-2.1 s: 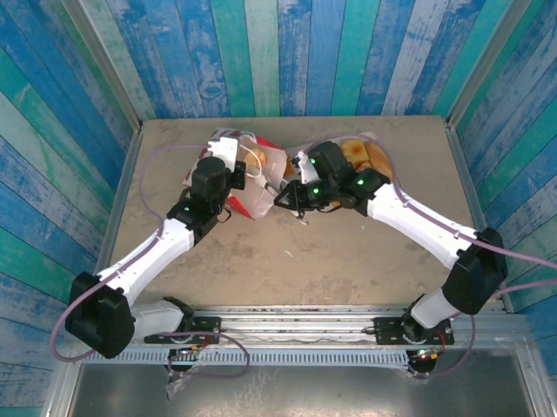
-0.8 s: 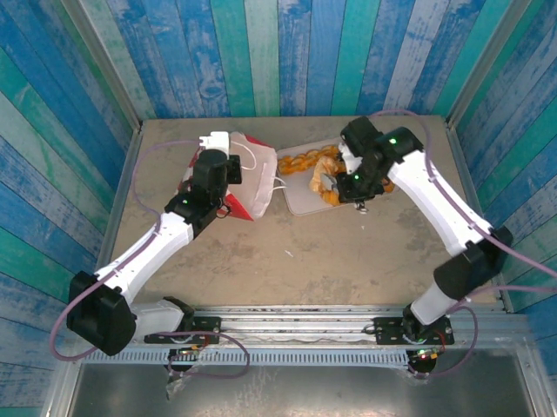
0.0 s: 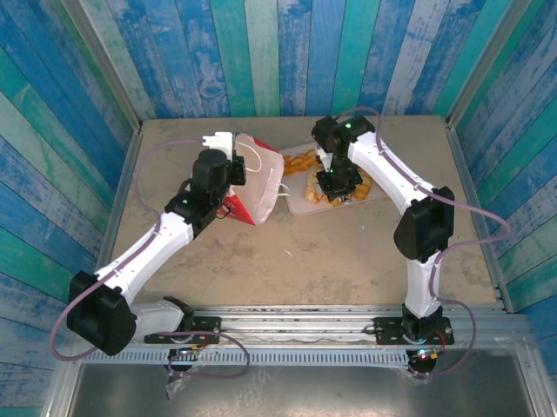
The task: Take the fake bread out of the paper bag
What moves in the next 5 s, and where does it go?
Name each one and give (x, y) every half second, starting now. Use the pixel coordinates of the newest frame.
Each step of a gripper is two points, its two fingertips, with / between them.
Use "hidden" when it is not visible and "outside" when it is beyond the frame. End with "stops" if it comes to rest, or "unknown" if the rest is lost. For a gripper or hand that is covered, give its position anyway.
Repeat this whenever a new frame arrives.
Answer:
metal tongs: (329, 188) (326, 185) (315, 184) (310, 184) (312, 183) (308, 181) (302, 195) (270, 202) (256, 199) (250, 196) (249, 196)
robot's left gripper: (234, 152)/(235, 152) (236, 152)/(236, 152) (237, 153)/(237, 153) (238, 154)/(238, 154) (238, 154)/(238, 154) (241, 159)/(241, 159) (244, 161)/(244, 161) (250, 167)/(250, 167) (251, 171)/(251, 171) (245, 163)/(246, 163) (246, 158)/(247, 158)
robot's right gripper: (330, 200)/(338, 198) (323, 194)/(336, 190) (317, 192)/(328, 189) (302, 199)/(310, 198) (310, 194)/(317, 192) (301, 192)/(308, 191) (310, 202)/(318, 201) (269, 218)/(276, 217) (257, 201)/(266, 202) (255, 209)/(264, 210) (248, 216)/(258, 216)

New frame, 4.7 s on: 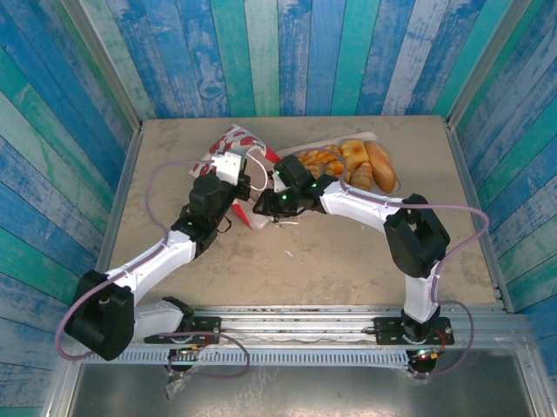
metal tongs: (252, 199) (246, 195) (243, 191) (243, 187) (240, 185) (241, 189) (246, 192) (247, 193) (242, 190) (239, 186) (248, 190)
robot's left gripper: (245, 161)/(245, 161) (250, 160)/(250, 160) (251, 165)/(251, 165) (253, 168)/(253, 168) (252, 170)/(252, 170) (251, 172)/(251, 172) (244, 170)/(245, 170) (246, 171)/(246, 171) (249, 172)/(249, 172) stops
robot's right gripper: (254, 211)/(264, 212) (247, 214)/(257, 214) (247, 201)/(257, 203) (248, 201)/(260, 203) (240, 197)/(252, 199) (244, 199)/(249, 199) (248, 197)/(253, 198) (252, 202)/(258, 203) (247, 199)/(258, 200) (246, 199)/(257, 200) (253, 201)/(264, 202)

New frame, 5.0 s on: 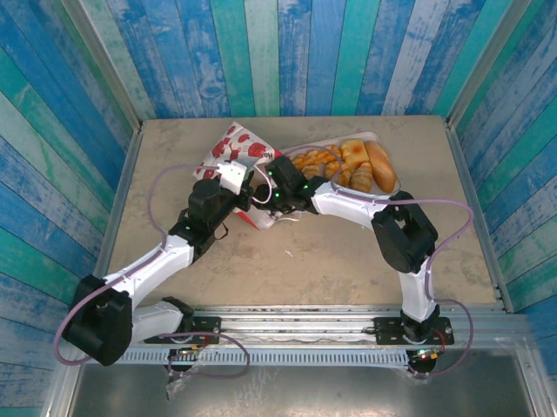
red and white paper bag: (238, 174) (238, 171) (238, 170) (239, 173) (239, 175) (242, 176) (237, 173) (230, 172) (222, 172) stops
metal tongs: (248, 190) (245, 188) (242, 186) (242, 185) (241, 184) (259, 196) (265, 192) (294, 199) (322, 206) (324, 203) (318, 198)
robot's left gripper: (253, 172)/(253, 173) (254, 172)/(255, 173) (256, 172)/(256, 172) (260, 173)/(260, 173) (260, 174)/(260, 174) (259, 171)/(259, 171) (254, 169)/(254, 169) (245, 163)/(245, 163) (239, 162)/(239, 162) (236, 162)/(236, 162) (234, 162)/(234, 162)
robot's right gripper: (253, 201)/(264, 202) (254, 201)/(266, 203) (247, 200)/(258, 202) (245, 202)/(256, 203) (247, 202)/(253, 203) (263, 205)/(269, 206) (270, 202)/(275, 202) (285, 212)/(291, 212) (322, 219)/(329, 219) (329, 216)/(336, 214) (320, 206)/(328, 203)

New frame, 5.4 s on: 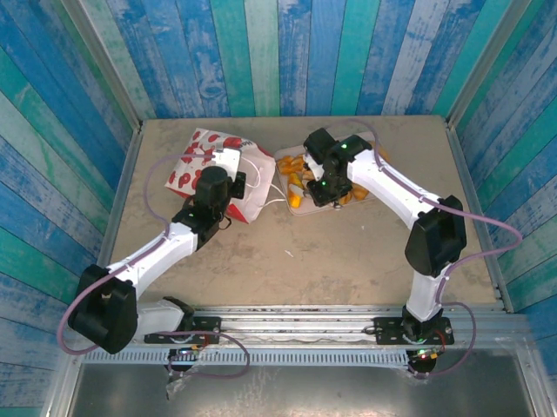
metal tongs: (313, 194) (311, 193) (310, 191) (311, 201) (311, 211) (313, 208) (315, 204) (312, 205) (309, 207) stops
robot's right gripper: (317, 203)/(328, 198) (313, 204)/(323, 199) (312, 200)/(324, 196) (315, 208)/(328, 206) (312, 218)/(325, 218) (313, 218)/(325, 218) (315, 213)/(322, 211) (316, 216)/(323, 214) (310, 219)/(317, 216) (310, 221)/(317, 218) (314, 222)/(321, 219)

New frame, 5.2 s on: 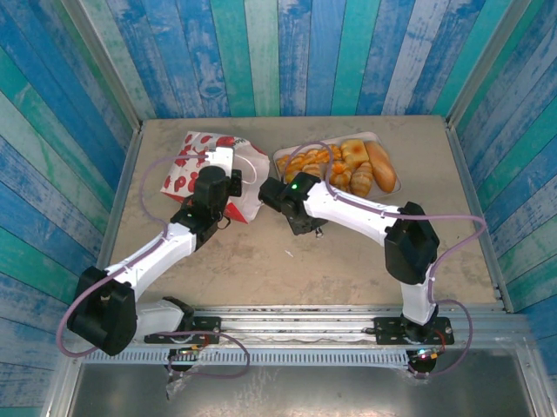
red and white paper bag: (217, 175) (217, 175) (217, 175) (217, 175) (218, 175) (218, 174) (218, 174) (237, 153) (238, 155) (245, 153) (247, 153)
metal tongs: (308, 209) (306, 213) (303, 211) (298, 207) (298, 204) (302, 205) (304, 202) (325, 202) (350, 208) (349, 212) (345, 214)
robot's left gripper: (229, 163)/(229, 163) (229, 163)/(229, 163) (229, 163)/(229, 163) (229, 163)/(229, 163) (228, 161)/(228, 161) (228, 161)/(228, 161) (226, 161)/(226, 161) (211, 138)/(211, 138) (212, 132)/(212, 132) (219, 132)/(222, 127) (214, 142)/(227, 123)
robot's right gripper: (311, 223)/(320, 218) (305, 231)/(316, 224) (301, 227)/(313, 221) (294, 220)/(303, 216) (295, 218)/(304, 214) (302, 218)/(310, 215) (302, 217)/(310, 213) (324, 212)/(333, 209) (346, 218)/(356, 217) (344, 221)/(354, 220) (342, 223)/(352, 222)

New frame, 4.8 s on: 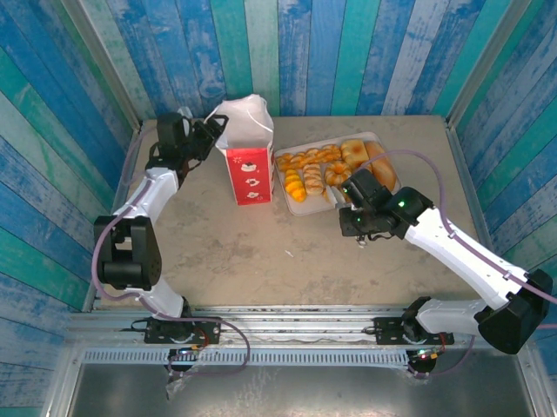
metal tongs: (346, 215) (344, 212) (351, 223) (359, 233) (362, 242) (356, 247) stops
robot's left gripper: (214, 138)/(226, 119) (215, 147)/(229, 128) (216, 143)/(234, 128) (211, 146)/(232, 133) (187, 158)/(210, 147) (167, 181)/(191, 166) (150, 190)/(174, 171) (148, 203)/(171, 184) (158, 207)/(184, 195) (172, 199)/(201, 195) (178, 189)/(207, 188)
robot's right gripper: (343, 224)/(353, 223) (341, 220)/(351, 219) (339, 222)/(349, 221) (349, 234)/(359, 233) (360, 254)/(372, 254) (348, 260)/(364, 260) (347, 259)/(368, 258) (362, 213)/(398, 216) (400, 192)/(436, 203) (395, 190)/(430, 196) (395, 192)/(429, 199)

